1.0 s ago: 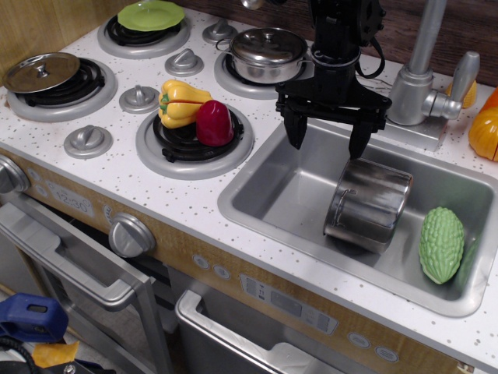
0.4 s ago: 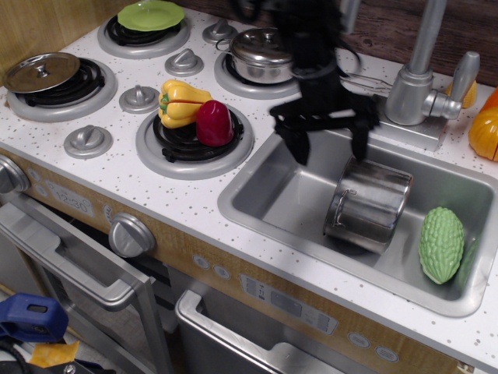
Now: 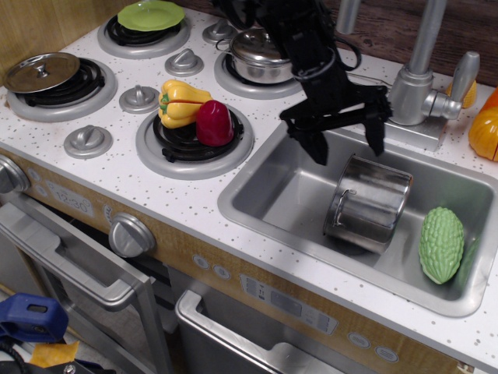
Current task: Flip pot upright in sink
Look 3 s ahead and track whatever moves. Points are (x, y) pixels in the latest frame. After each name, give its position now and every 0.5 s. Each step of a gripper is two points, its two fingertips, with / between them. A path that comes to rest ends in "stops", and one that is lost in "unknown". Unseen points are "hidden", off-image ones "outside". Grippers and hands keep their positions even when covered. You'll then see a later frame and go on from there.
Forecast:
steel pot: (368, 204) (365, 212) (365, 217) (372, 223) (383, 227) (356, 217) (314, 195)
black robot gripper: (323, 164)/(378, 154) (324, 181)/(374, 165) (345, 196)/(399, 177) (362, 200)/(402, 187) (391, 196)/(409, 192) (386, 196)/(397, 193) (360, 185)/(366, 184)

